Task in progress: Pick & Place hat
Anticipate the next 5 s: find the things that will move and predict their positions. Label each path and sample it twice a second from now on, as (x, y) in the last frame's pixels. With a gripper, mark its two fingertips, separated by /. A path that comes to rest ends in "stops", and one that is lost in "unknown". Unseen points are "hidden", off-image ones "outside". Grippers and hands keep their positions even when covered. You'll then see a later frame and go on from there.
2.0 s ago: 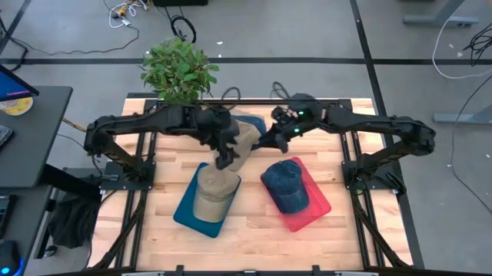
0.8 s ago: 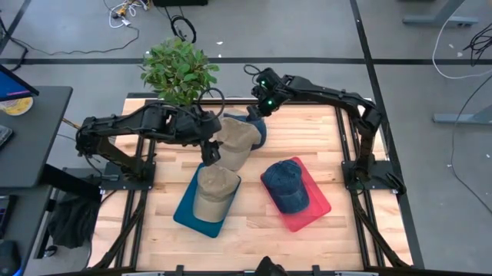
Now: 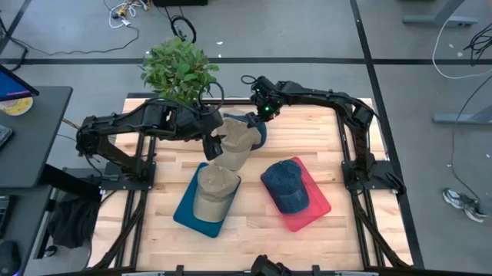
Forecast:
tan baseball cap: (237, 143) (237, 143) (236, 143) (234, 138) (247, 146) (260, 153) (259, 168) (260, 168) (258, 171) (249, 174) (230, 183)
robot's left gripper: (219, 122)/(225, 136) (220, 123)/(226, 136) (220, 123)/(226, 136) (220, 123)/(226, 136) (219, 119)/(226, 131) (243, 109)/(248, 121) (249, 122)/(251, 133) (259, 148)/(256, 158) (255, 160)/(255, 162) (244, 177)/(244, 177) (228, 187)/(228, 187)
robot's right gripper: (248, 128)/(257, 125) (245, 133)/(253, 129) (246, 135)/(248, 134) (245, 128)/(245, 128) (253, 128)/(253, 128) (266, 145)/(266, 145) (268, 159)/(268, 159) (268, 158)/(268, 158) (268, 158)/(268, 158) (274, 160)/(270, 157) (284, 164)/(277, 157)

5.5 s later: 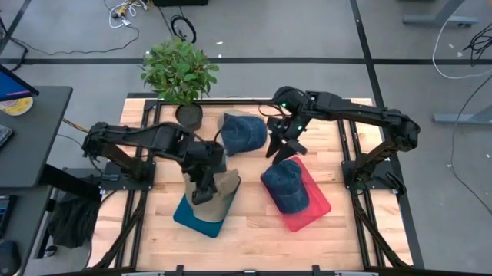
robot's left gripper: (215, 192)/(215, 192) (204, 197)/(204, 197) (209, 202)/(209, 202) (206, 206)/(206, 206) (200, 204)/(200, 204) (205, 192)/(205, 192) (208, 183)/(208, 183) (212, 181)/(212, 181) (215, 175)/(215, 176) (216, 173)/(215, 178) (215, 166)/(213, 175)
robot's right gripper: (273, 165)/(267, 159) (250, 176)/(246, 172) (242, 179)/(241, 176) (241, 180)/(240, 178) (240, 178)/(239, 175) (238, 176)/(237, 172) stops

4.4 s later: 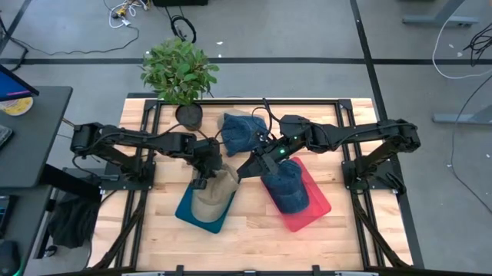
blue denim baseball cap: (243, 134) (243, 134) (243, 134) (243, 134) (243, 134) (243, 134) (243, 134) (242, 135) (242, 131) (247, 126) (257, 123)
robot's left gripper: (216, 173)/(215, 177) (216, 168)/(214, 177) (212, 149)/(213, 157) (216, 153)/(217, 157) (223, 153)/(223, 153) (226, 145)/(226, 146) (237, 129)/(237, 130) (241, 128)/(241, 129) (241, 133)/(242, 134) (241, 133)/(242, 135) (233, 116)/(233, 117)
robot's right gripper: (239, 177)/(238, 173) (239, 177)/(238, 173) (237, 161)/(237, 158) (254, 141)/(262, 137) (266, 117)/(274, 115) (264, 128)/(271, 125) (262, 132)/(268, 130) (260, 129)/(263, 128) (261, 126)/(261, 126) (265, 120)/(265, 120) (284, 121)/(284, 121)

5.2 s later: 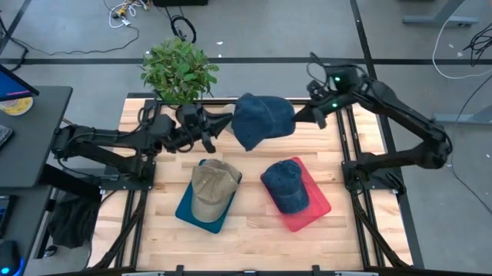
blue denim baseball cap: (261, 120) (268, 120) (268, 125) (263, 126) (258, 128) (259, 132) (257, 147) (230, 161) (251, 169) (277, 172) (291, 176)
robot's left gripper: (233, 115)/(233, 117) (233, 109)/(234, 115) (236, 118)/(235, 126) (238, 124)/(236, 133) (241, 131)/(238, 139) (240, 135)/(240, 136) (239, 148)/(239, 149) (239, 156)/(238, 157) (246, 163)/(245, 164) (276, 170)/(276, 171) (299, 172)/(299, 173)
robot's right gripper: (291, 121)/(291, 120) (303, 123)/(303, 123) (303, 126)/(303, 125) (297, 125)/(297, 125) (291, 125)/(291, 125) (293, 130)/(292, 129) (303, 151)/(295, 149) (309, 165)/(312, 160) (310, 181)/(313, 176) (314, 191)/(314, 191) (330, 176)/(330, 176)

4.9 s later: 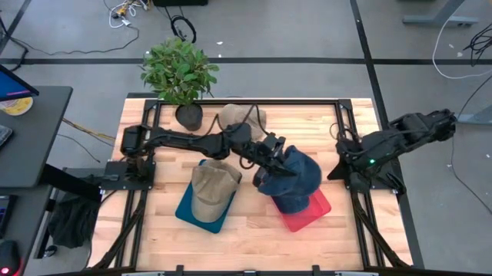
blue denim baseball cap: (291, 174) (291, 182) (291, 185) (291, 188) (282, 198) (283, 192) (282, 200) (283, 198) (290, 195) (300, 192) (297, 191)
robot's left gripper: (296, 172)/(296, 173) (299, 182)/(299, 183) (295, 188)/(295, 189) (294, 185)/(293, 186) (286, 198)/(285, 199) (287, 197)/(286, 198) (288, 196)/(287, 196) (288, 195)/(287, 196) (291, 189)/(289, 191) (293, 178)/(287, 184) (290, 173)/(282, 180)
robot's right gripper: (328, 179)/(328, 179) (330, 174)/(330, 174) (325, 175)/(325, 175) (321, 179)/(321, 179) (316, 178)/(316, 174) (294, 181)/(293, 166) (291, 190)/(289, 177) (293, 189)/(292, 185) (299, 191)/(299, 191) (311, 191)/(311, 191) (310, 189)/(310, 189)

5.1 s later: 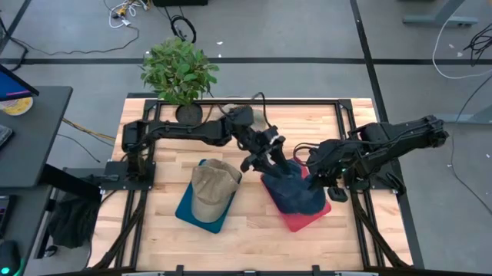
robot's left gripper: (289, 169)/(280, 176) (271, 155)/(267, 163) (265, 160)/(262, 165) stops
robot's right gripper: (309, 190)/(309, 190) (303, 195)/(303, 195) (303, 199)/(303, 199) (298, 186)/(298, 186) (296, 173)/(296, 172) (295, 174)/(295, 174) (297, 175)/(297, 174) (302, 170)/(302, 170) (305, 169)/(305, 169) (304, 171)/(304, 170) (309, 176)/(310, 166)

